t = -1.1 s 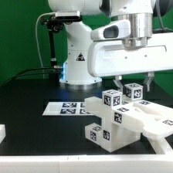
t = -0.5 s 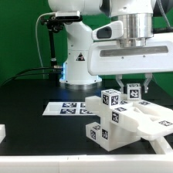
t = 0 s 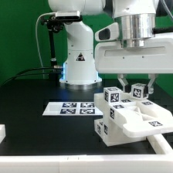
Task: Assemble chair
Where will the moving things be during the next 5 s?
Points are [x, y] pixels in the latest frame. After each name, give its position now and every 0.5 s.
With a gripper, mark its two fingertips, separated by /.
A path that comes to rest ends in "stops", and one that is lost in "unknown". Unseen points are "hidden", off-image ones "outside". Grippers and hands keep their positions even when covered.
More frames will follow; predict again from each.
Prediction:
white chair assembly: [132, 118] [132, 118] [132, 118] [132, 118] [132, 117] [133, 116] [133, 115] stops
gripper: [131, 92]/[146, 93] [127, 92]/[157, 91] [130, 93]/[155, 90] [135, 93]/[149, 90] [137, 92]/[149, 91] [137, 91]/[149, 92] [130, 91]/[158, 91] [128, 92]/[154, 89] [131, 93]/[151, 91] [135, 93]/[147, 92] [135, 92]/[148, 92]

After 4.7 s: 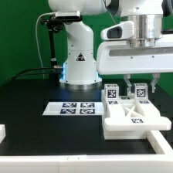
white cube nut with tags: [141, 91] [141, 91] [142, 92] [142, 92] [142, 92] [142, 91] [141, 91] [141, 91] [143, 91] [142, 92] [136, 91]
white chair assembly: [132, 114] [133, 115] [133, 115] [133, 115] [133, 115] [132, 115] [133, 114] [133, 114] [132, 114] [127, 113] [120, 112]
gripper: [136, 92]/[149, 92] [135, 92]/[146, 93] [130, 91]/[158, 91] [130, 93]/[156, 90] [136, 93]/[149, 91] [137, 93]/[149, 92] [136, 92]/[149, 93] [138, 91]/[147, 93] [140, 91]/[145, 94] [145, 91]/[145, 94] [146, 90]/[146, 96]

